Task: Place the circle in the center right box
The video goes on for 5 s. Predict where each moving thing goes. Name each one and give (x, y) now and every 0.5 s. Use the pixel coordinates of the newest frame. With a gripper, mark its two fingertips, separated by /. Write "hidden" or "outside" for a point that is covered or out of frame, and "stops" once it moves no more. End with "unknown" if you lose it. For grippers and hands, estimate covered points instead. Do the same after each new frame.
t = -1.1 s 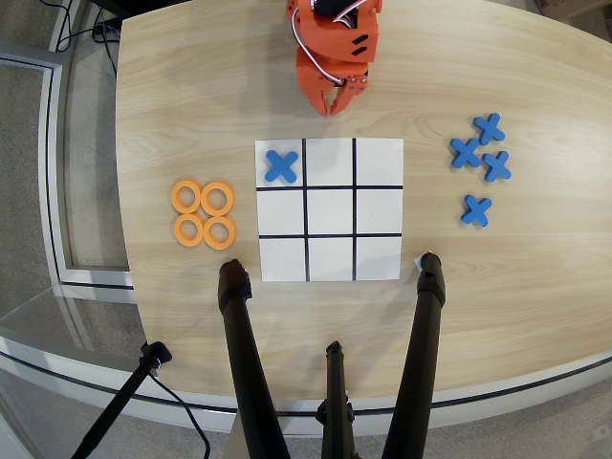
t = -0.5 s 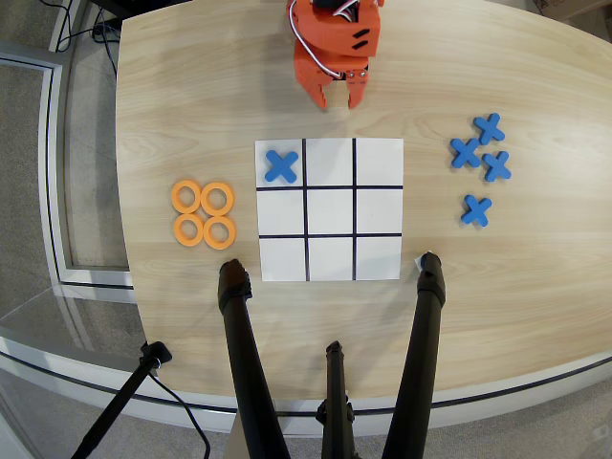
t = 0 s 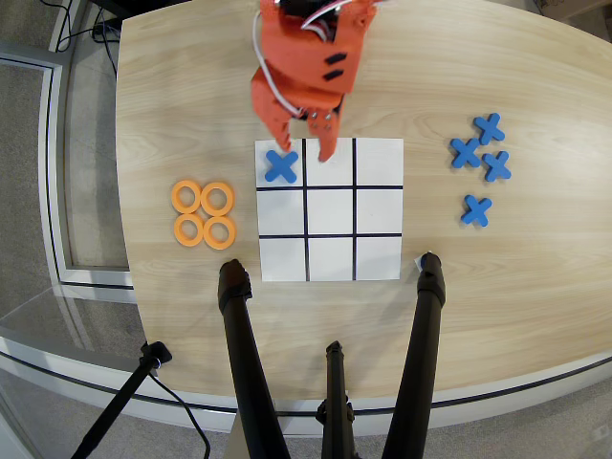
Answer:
orange ring: (217, 199) (217, 199) (217, 199) (217, 199) (217, 199) (218, 197) hidden hidden (282, 217) (278, 211) (280, 211)
gripper: (296, 150)/(316, 156) (250, 181)/(273, 192) (223, 190)/(243, 202) (223, 199)/(242, 210) (224, 201)/(239, 212) (227, 195)/(235, 201) (244, 192)/(246, 194) (252, 224)/(254, 226) (297, 221)/(299, 223) (293, 212)/(295, 214) (296, 216)/(299, 218)

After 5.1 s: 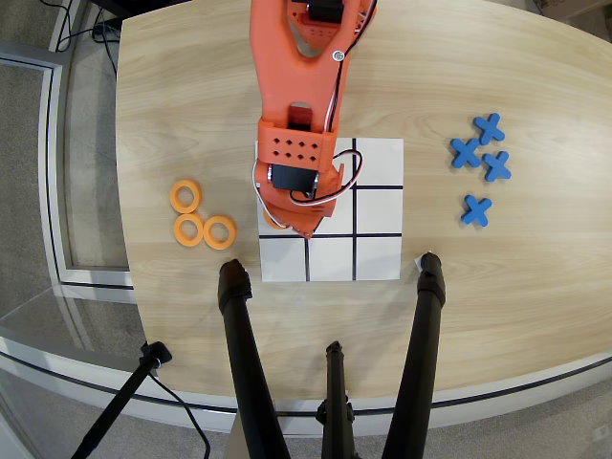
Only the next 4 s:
gripper: (297, 215)/(299, 217) (294, 219)/(312, 231) (302, 182)/(327, 194) (340, 109)/(363, 110) (330, 108)/(330, 108) (246, 57)/(246, 57) (243, 11)/(243, 12) stops

